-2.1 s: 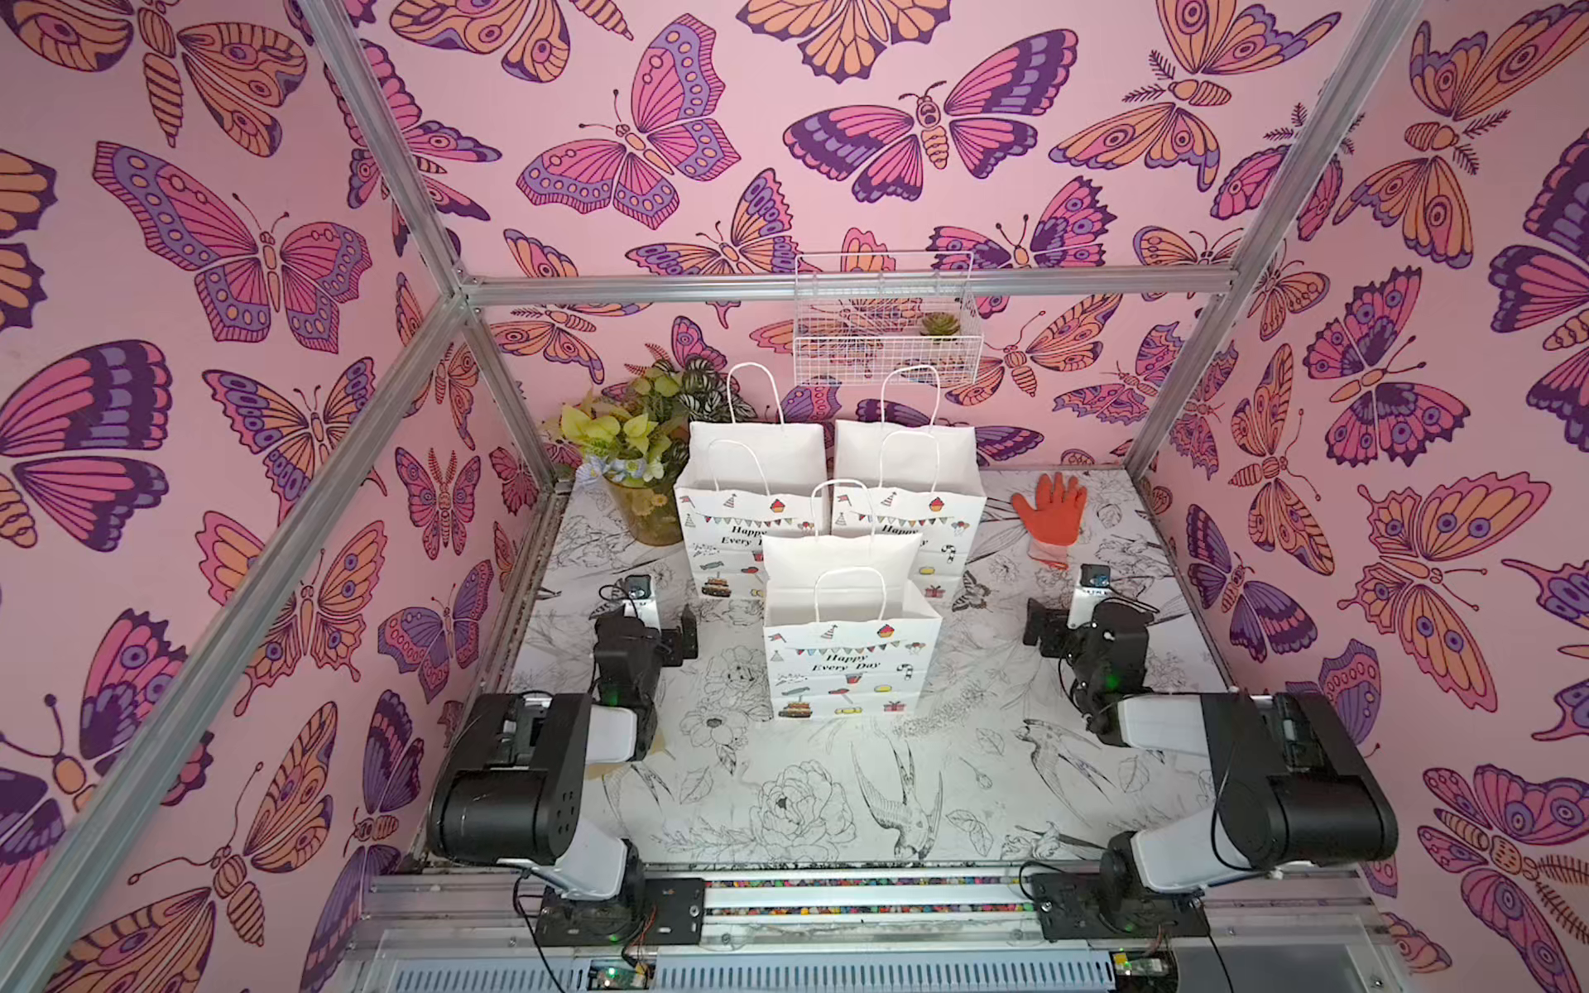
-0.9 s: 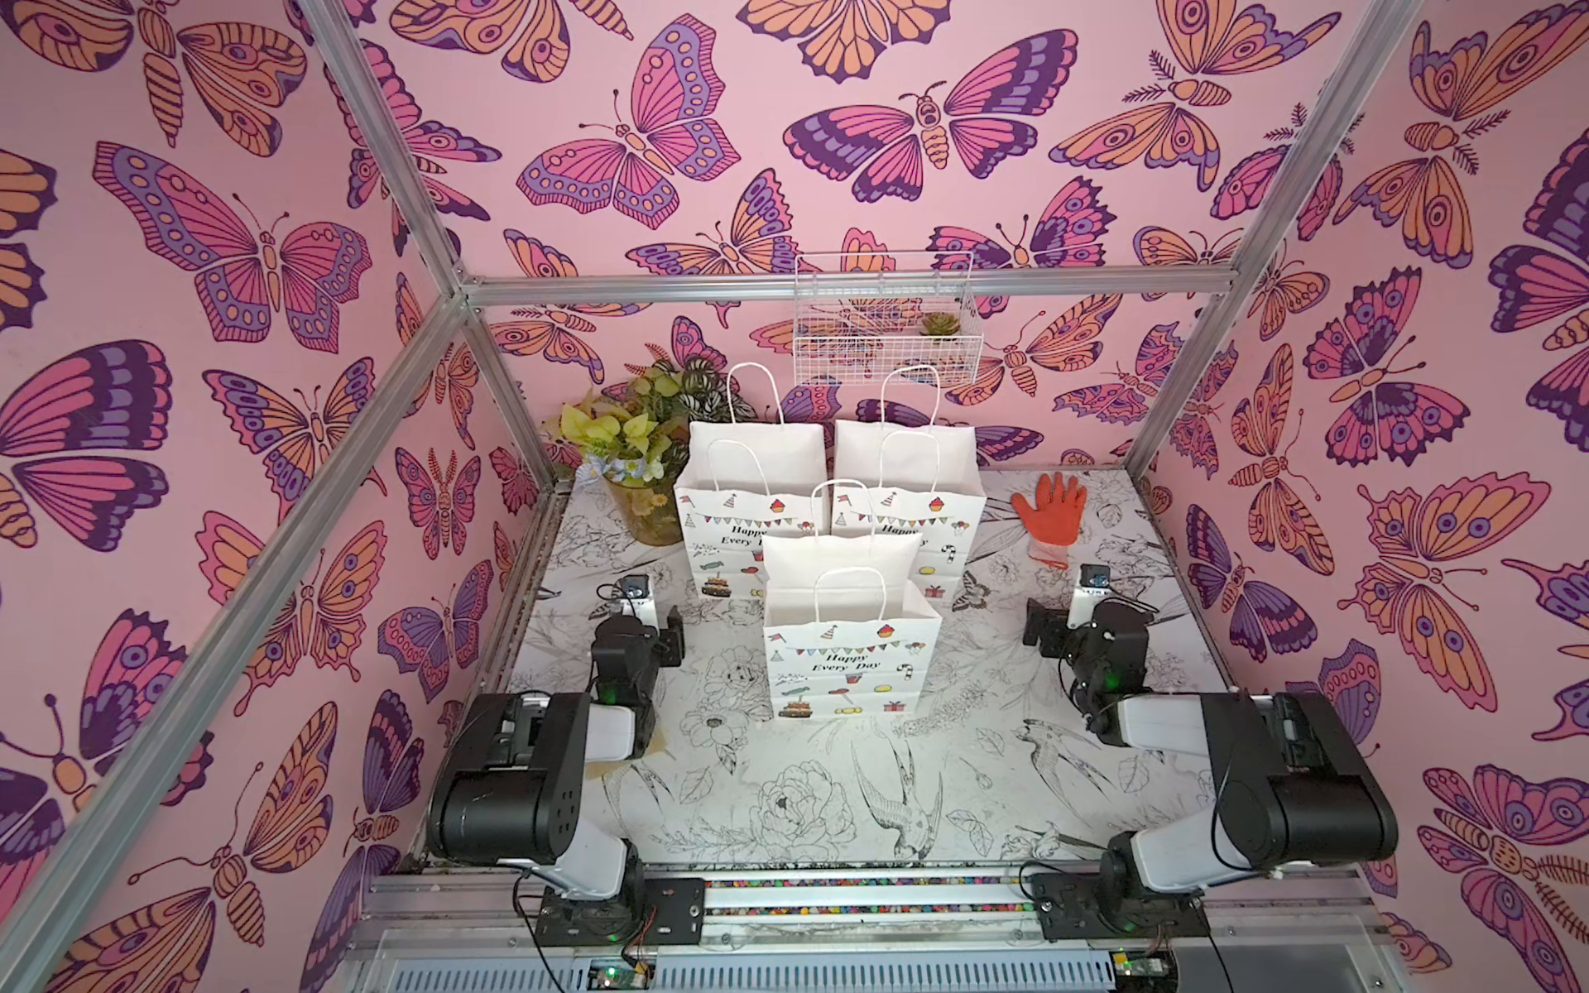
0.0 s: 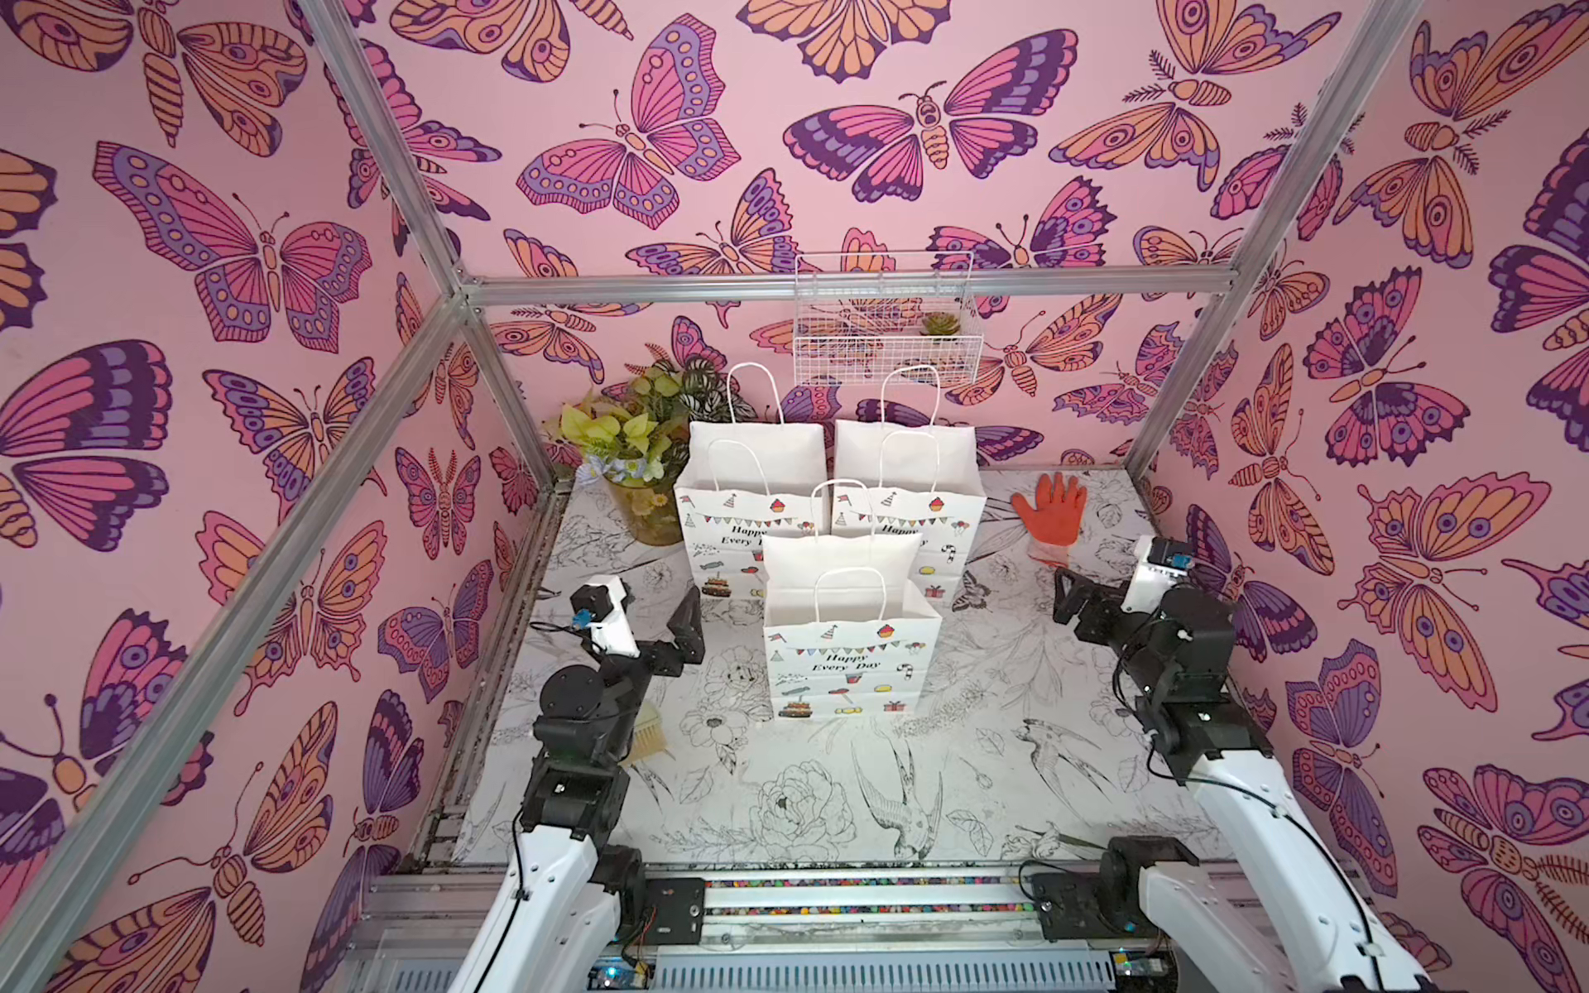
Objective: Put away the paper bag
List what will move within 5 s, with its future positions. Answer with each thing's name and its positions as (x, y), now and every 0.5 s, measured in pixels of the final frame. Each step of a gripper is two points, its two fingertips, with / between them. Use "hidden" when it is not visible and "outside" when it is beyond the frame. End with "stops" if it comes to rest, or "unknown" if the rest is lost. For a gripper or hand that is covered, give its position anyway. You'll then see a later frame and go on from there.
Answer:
white printed paper gift bag: (849, 626) (849, 626) (849, 626) (849, 625) (850, 624) (852, 628) (869, 596) (875, 614) (876, 596) (884, 591) (873, 612)
robot's left gripper: (630, 588)/(697, 590) (698, 640)/(748, 656) (741, 657)/(793, 686) (754, 650)/(807, 681) (773, 639)/(825, 671) (775, 635)/(826, 669) (696, 568)/(761, 593) (679, 597)/(739, 633) (711, 611)/(759, 646) (713, 596)/(756, 627) (748, 591)/(767, 626)
robot's right gripper: (1059, 571)/(1120, 585) (977, 625)/(1010, 616) (925, 658)/(954, 631) (907, 639)/(938, 613) (901, 629)/(913, 618) (908, 624)/(909, 623) (919, 599)/(920, 598) (950, 600)/(950, 599) (981, 548)/(980, 547) (1001, 563)/(999, 562) (982, 570)/(981, 569)

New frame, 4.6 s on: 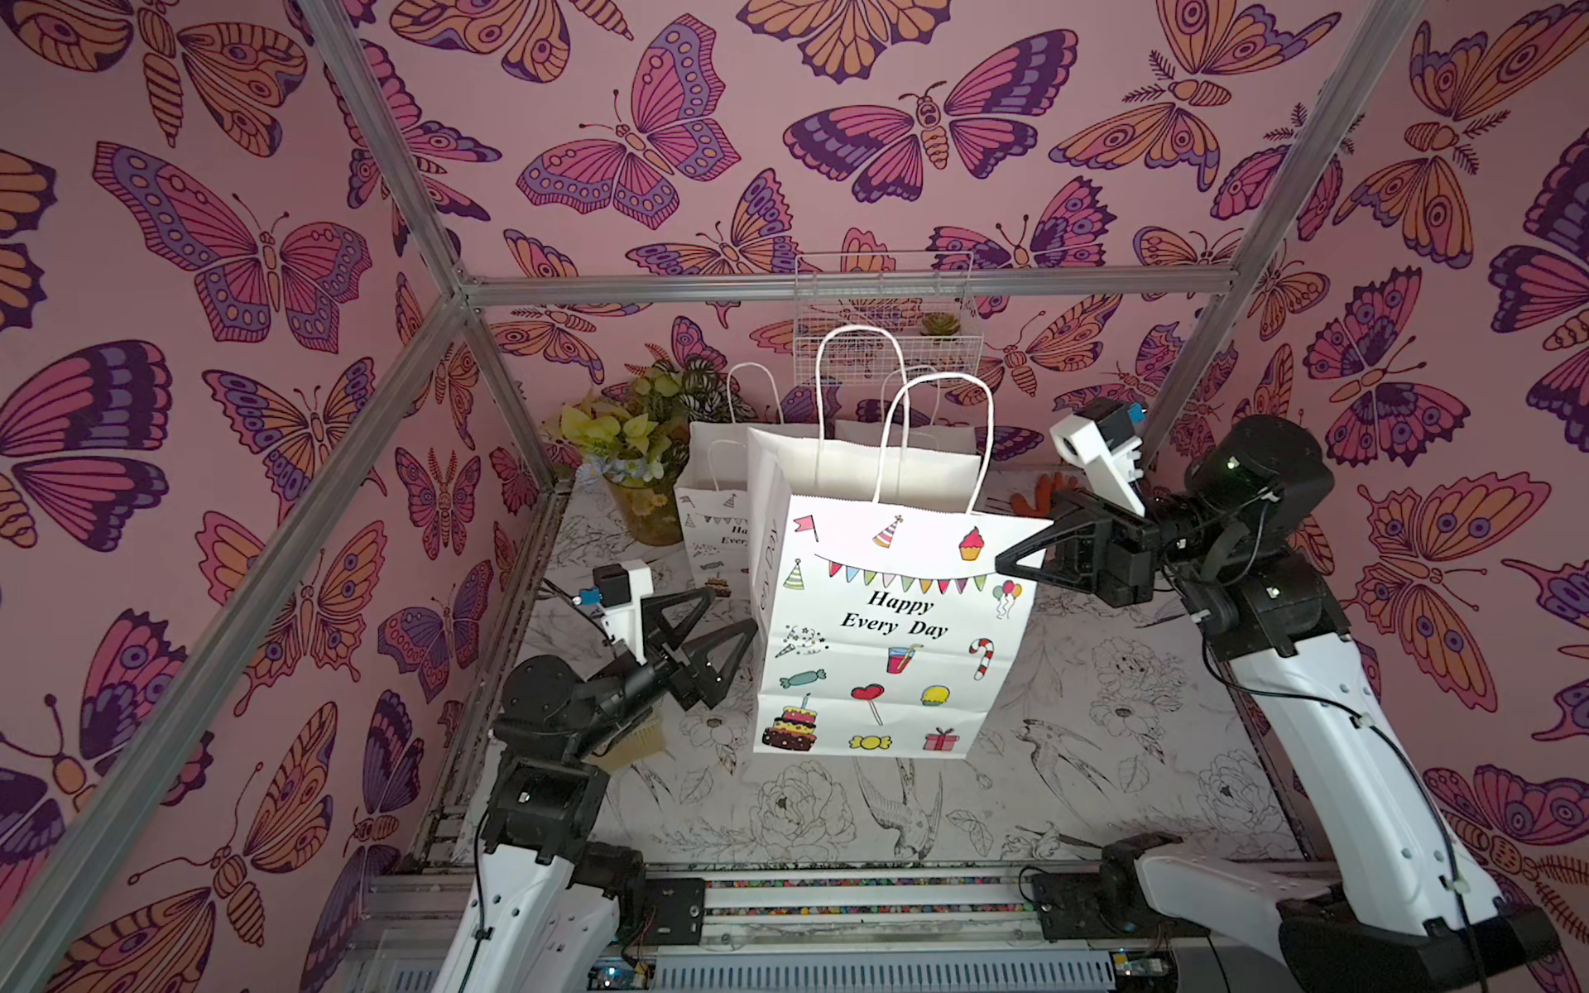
white printed paper gift bag: (886, 591) (869, 617) (858, 636) (854, 642) (851, 649) (844, 658) (848, 656) (852, 655) (853, 654) (852, 645) (856, 622)
robot's left gripper: (714, 591)/(753, 621) (750, 592)/(768, 631) (757, 598)/(770, 641) (756, 582)/(765, 627) (782, 591)/(786, 626) (791, 600)/(797, 634) (799, 612)/(807, 631) (801, 613)/(808, 627) (809, 621)/(809, 623) (809, 613)/(809, 613) (805, 555)/(805, 555)
robot's right gripper: (998, 564)/(997, 562) (976, 573)/(975, 572) (960, 559)/(959, 558) (955, 568)/(955, 567) (941, 578)/(941, 577) (922, 580)/(923, 579) (921, 585)/(922, 584) (922, 593)/(923, 593) (920, 596)/(921, 595) (932, 619)/(955, 587) (976, 630)/(1009, 599)

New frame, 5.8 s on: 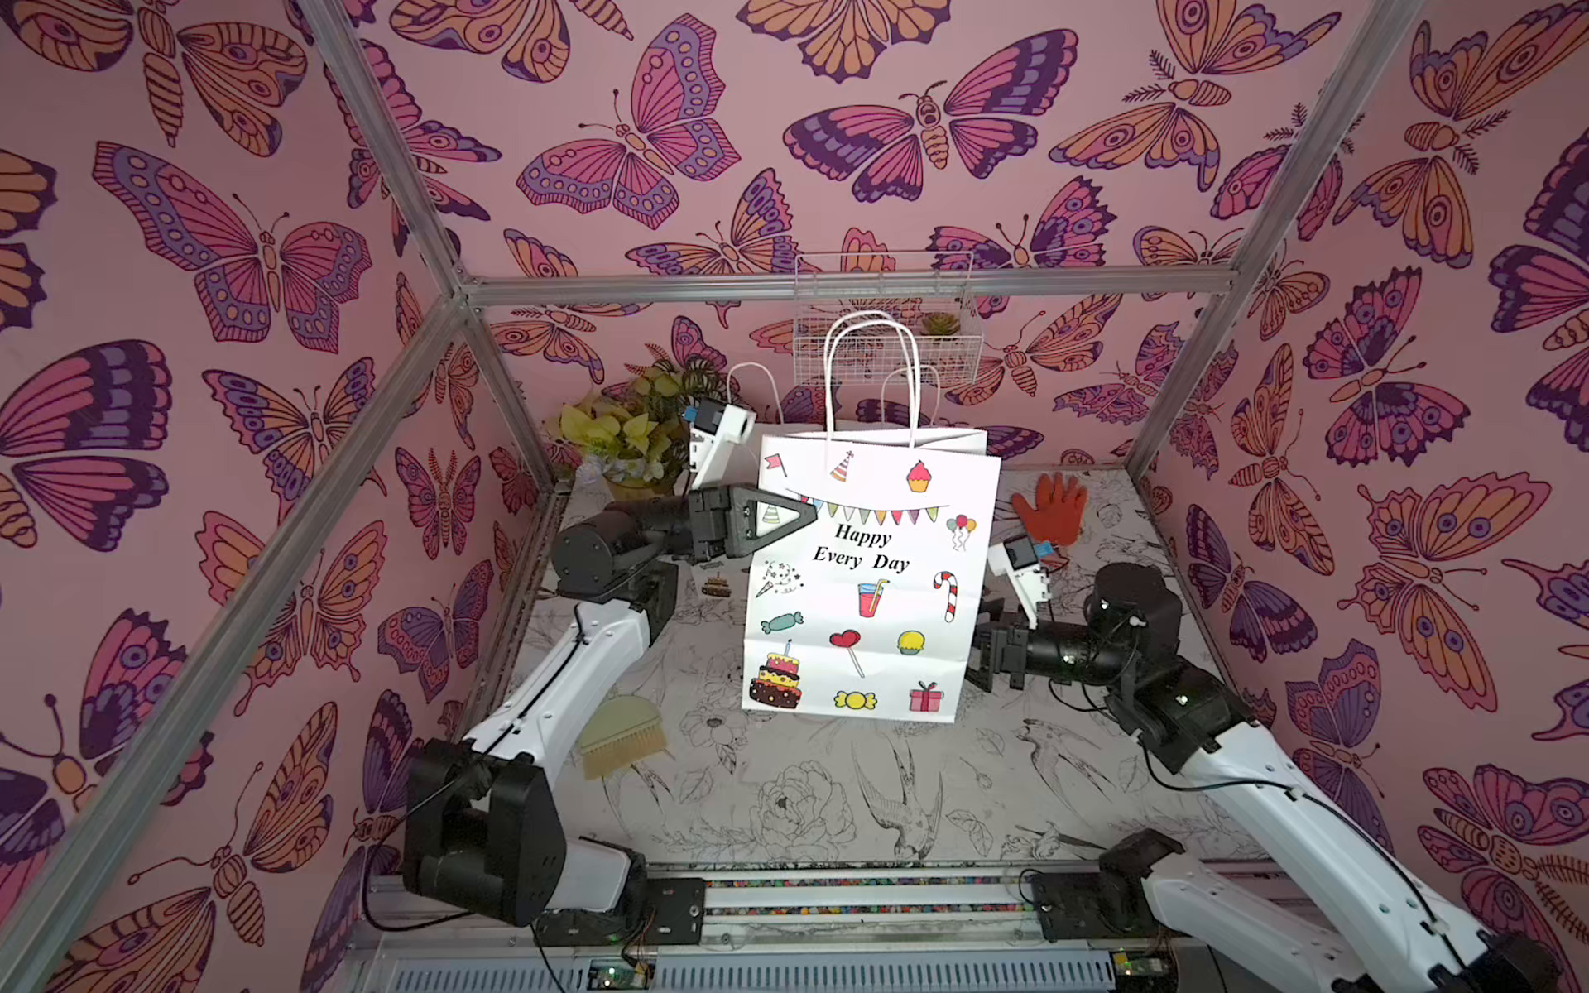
white printed paper gift bag: (866, 571) (866, 608) (869, 616) (842, 655) (844, 655) (847, 646) (858, 643) (880, 644) (886, 631) (877, 633) (871, 643)
robot's left gripper: (818, 516)/(818, 517) (822, 539)/(822, 539) (822, 548)/(819, 548) (812, 558)/(808, 558) (810, 561)/(807, 561) (807, 555)/(805, 555) (808, 560)/(789, 565) (778, 534)/(780, 570) (753, 585)/(773, 623) (767, 614)/(785, 655) (792, 643)/(796, 658)
robot's right gripper: (922, 644)/(935, 623) (936, 635)/(953, 592) (923, 616)/(928, 596) (961, 623)/(950, 580) (948, 609)/(928, 576) (921, 581)/(921, 570) (918, 576)/(918, 575) (946, 568)/(945, 567) (944, 542)/(943, 541) (927, 538)/(925, 538) (914, 536)/(913, 535)

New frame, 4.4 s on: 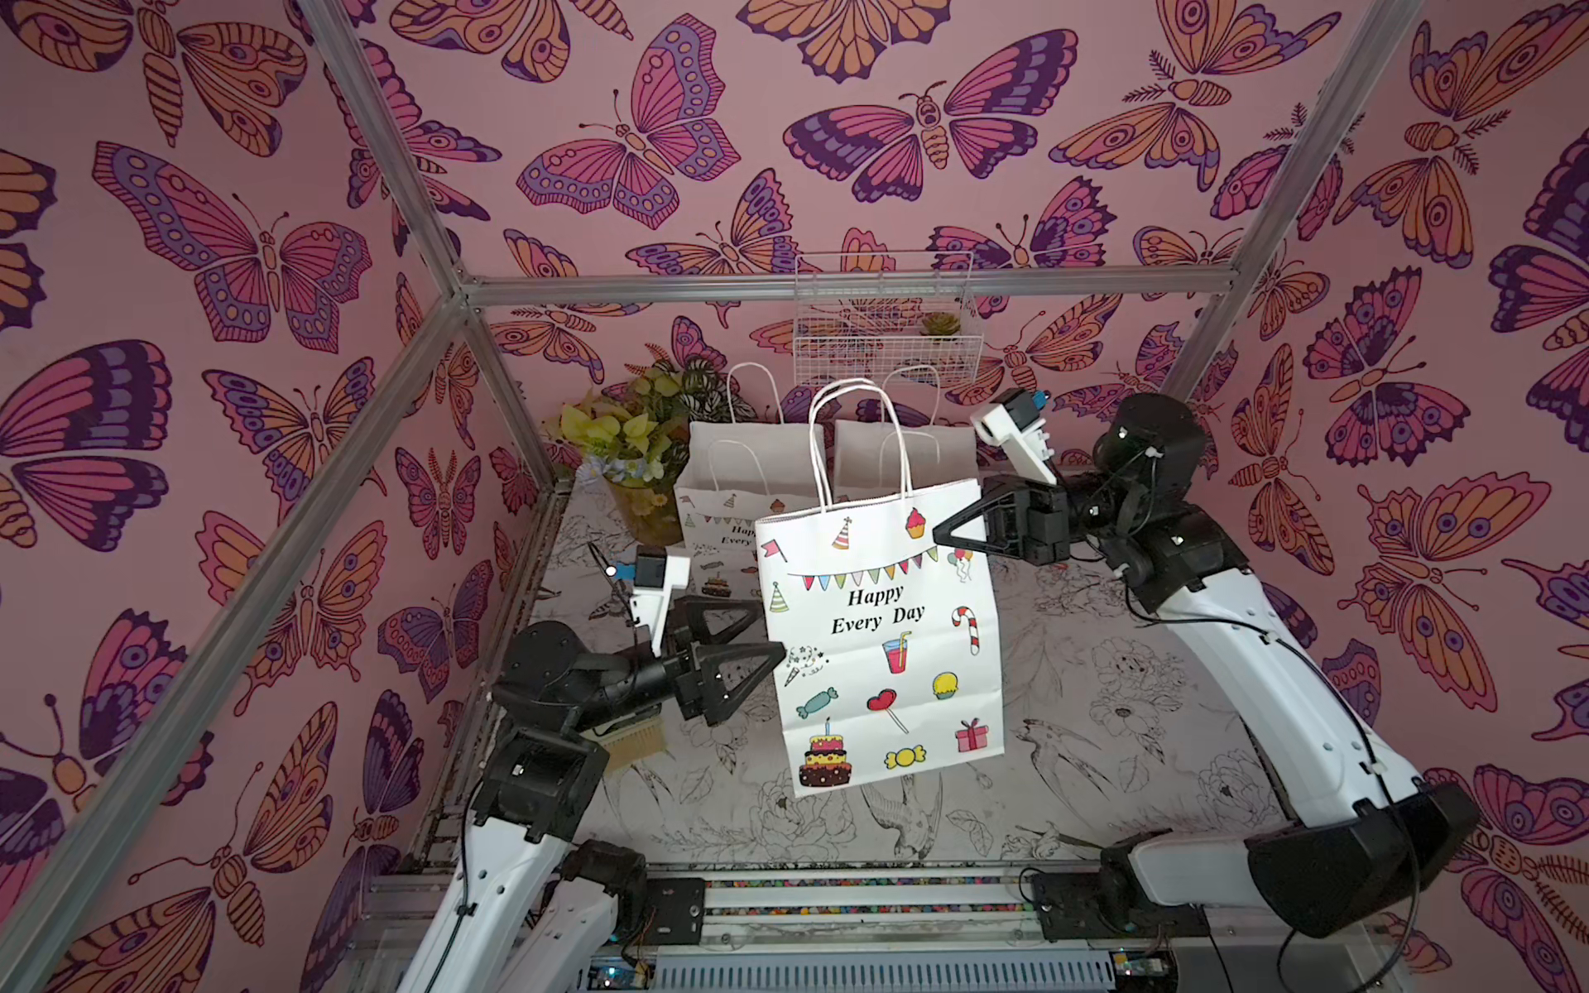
white printed paper gift bag: (879, 631) (869, 643) (876, 645) (891, 677) (894, 689) (890, 687) (891, 688) (894, 689) (891, 703) stops
robot's left gripper: (763, 609)/(783, 649) (790, 641)/(794, 659) (790, 632)/(800, 670) (779, 625)/(782, 645) (779, 626)/(780, 635) (782, 627)/(783, 628) stops
robot's right gripper: (934, 536)/(933, 535) (914, 537)/(913, 536) (923, 546)/(922, 545) (933, 580)/(932, 579) (936, 583)/(935, 582) (944, 597)/(938, 588) (950, 599)/(936, 579) (946, 582)/(945, 581) (937, 601)/(936, 600) (945, 631)/(931, 603) (926, 649)/(921, 633)

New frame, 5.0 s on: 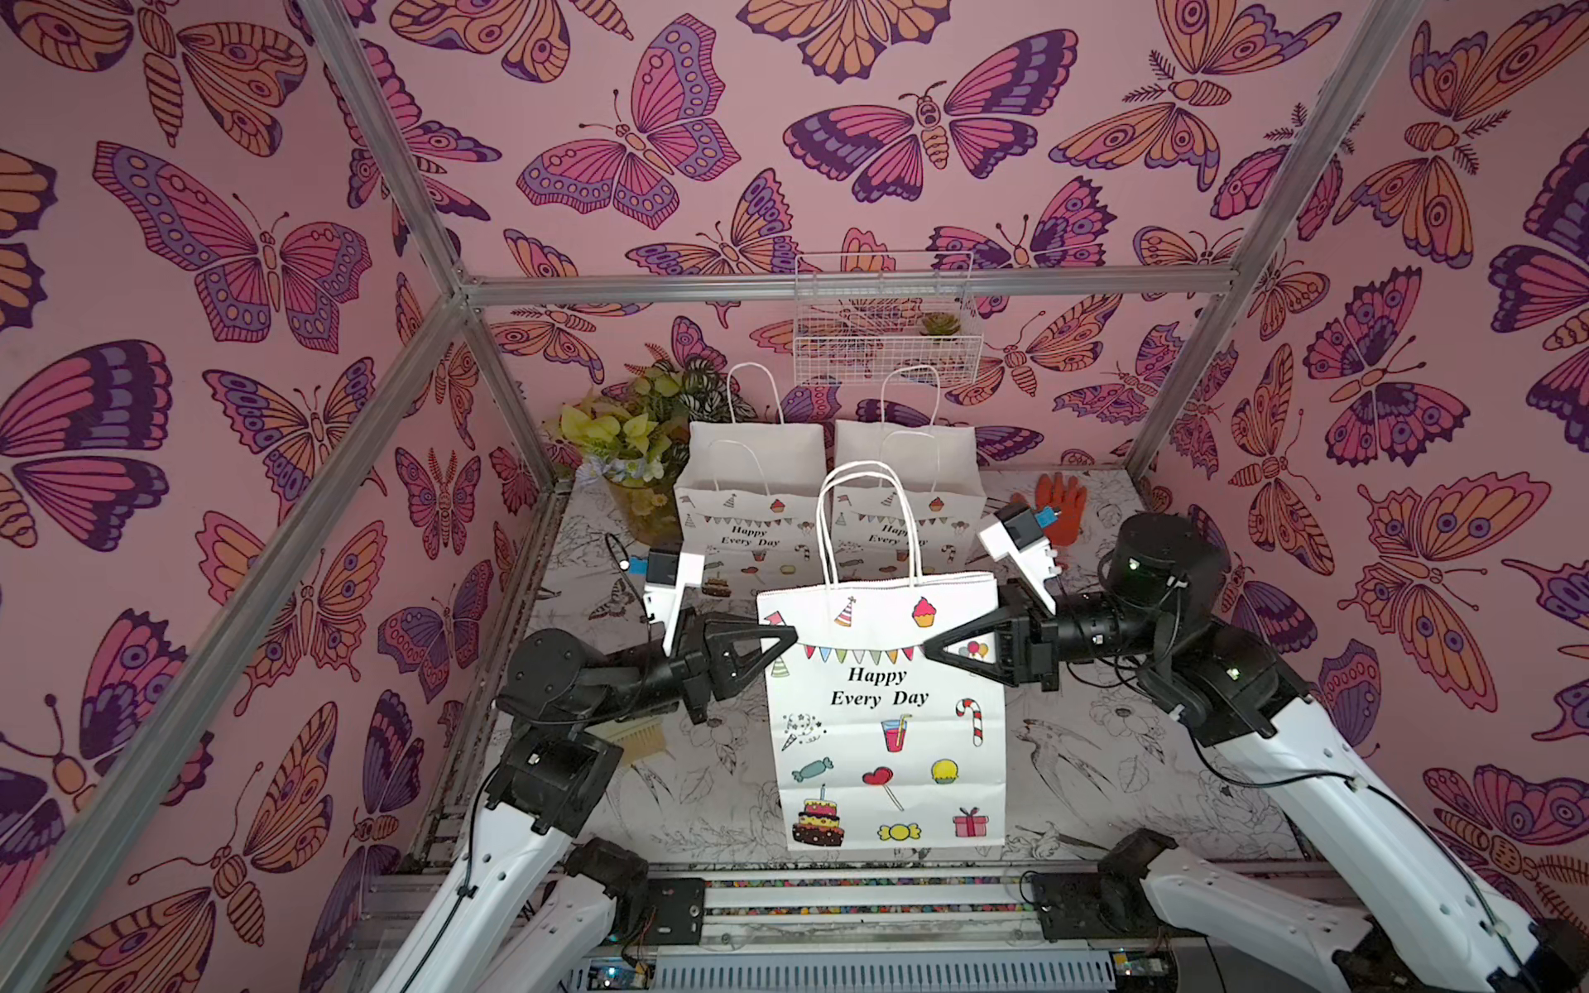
white printed paper gift bag: (884, 703) (890, 692) (889, 682) (881, 680) (880, 686) (879, 693) (879, 679) (879, 677) (879, 682) (876, 675) (878, 664)
robot's left gripper: (794, 631)/(794, 632) (791, 631)/(793, 639) (796, 628)/(801, 671) (804, 648)/(805, 661) (806, 654)/(806, 655) (805, 655)/(805, 656) (803, 644)/(807, 669) (808, 660)/(809, 677) (810, 669)/(810, 670) (808, 665)/(808, 666) (805, 655)/(806, 656)
robot's right gripper: (926, 649)/(921, 633) (926, 637)/(926, 635) (933, 618)/(932, 616) (927, 602)/(927, 600) (931, 617)/(929, 601) (939, 643)/(937, 632) (935, 638)/(935, 637) (933, 629)/(933, 628) (943, 645)/(939, 631) (947, 665)/(941, 638) (935, 648)/(934, 647)

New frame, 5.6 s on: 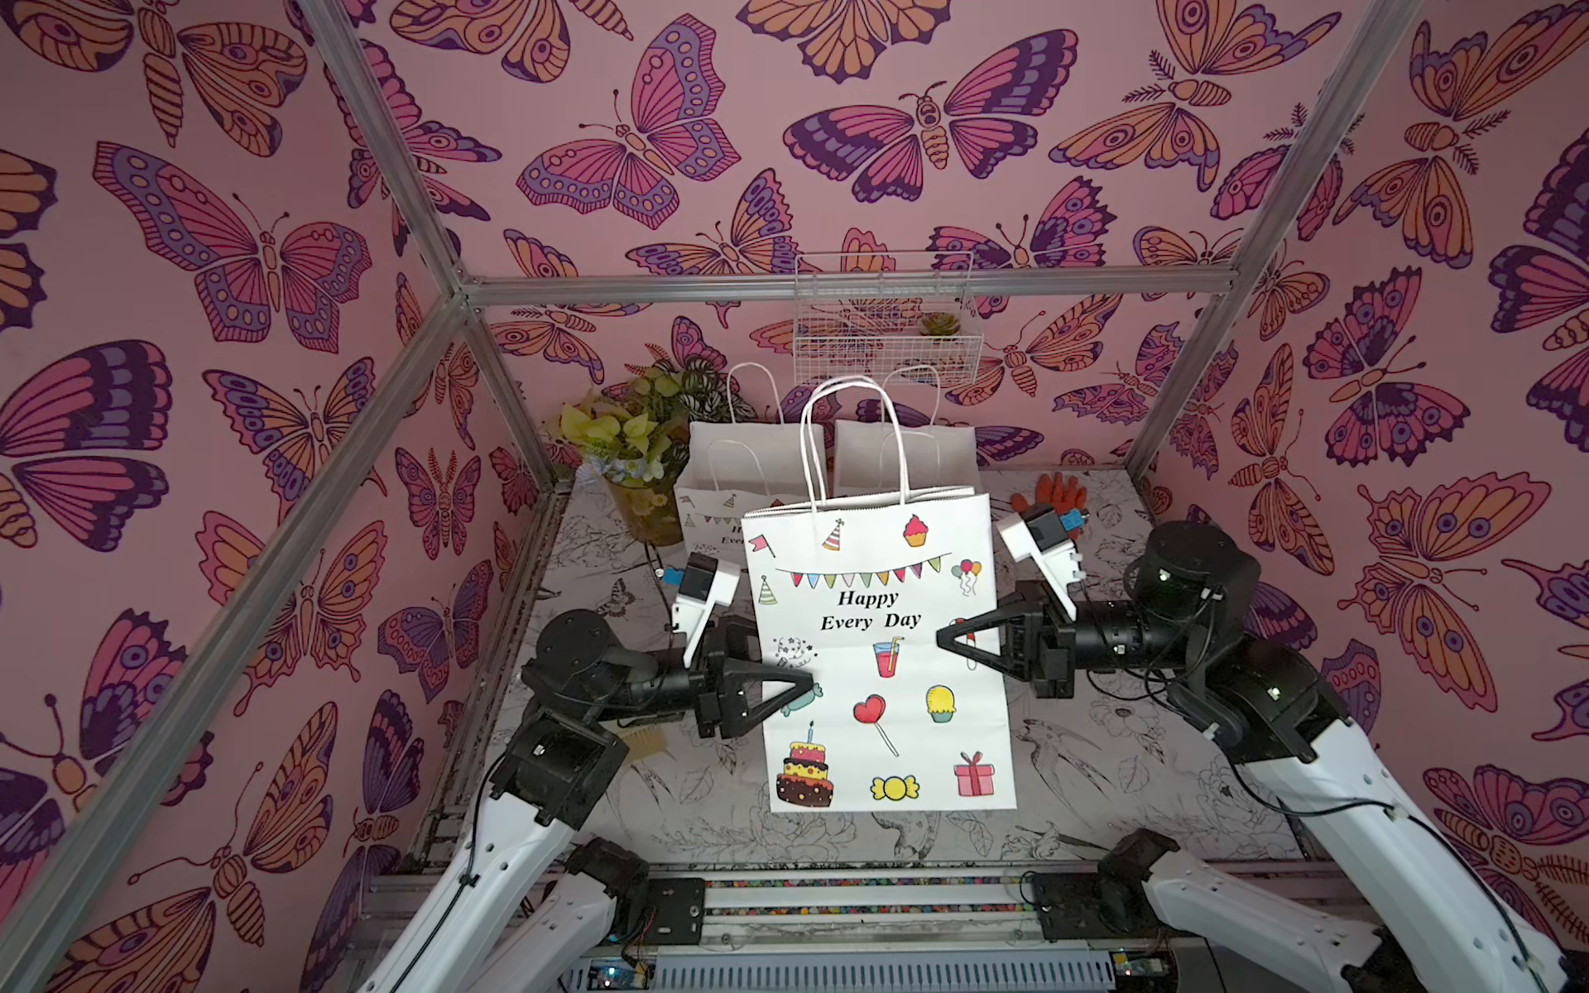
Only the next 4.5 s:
white printed paper gift bag: (879, 650) (876, 645) (874, 631) (872, 624) (879, 608) (894, 581) (889, 591) stops
robot's left gripper: (807, 647)/(811, 681) (811, 668)/(811, 669) (811, 666)/(811, 667) (809, 664)/(810, 669) (803, 651)/(798, 721) (807, 664)/(797, 736) (812, 658)/(812, 684) (812, 665)/(812, 666) stops
robot's right gripper: (939, 637)/(939, 635) (933, 630)/(933, 628) (946, 665)/(942, 643) (940, 662)/(940, 660) (948, 650)/(948, 648) (957, 622)/(957, 621) (954, 628)/(954, 627) (965, 639)/(957, 622) (983, 653)/(954, 609) (948, 637)/(945, 622)

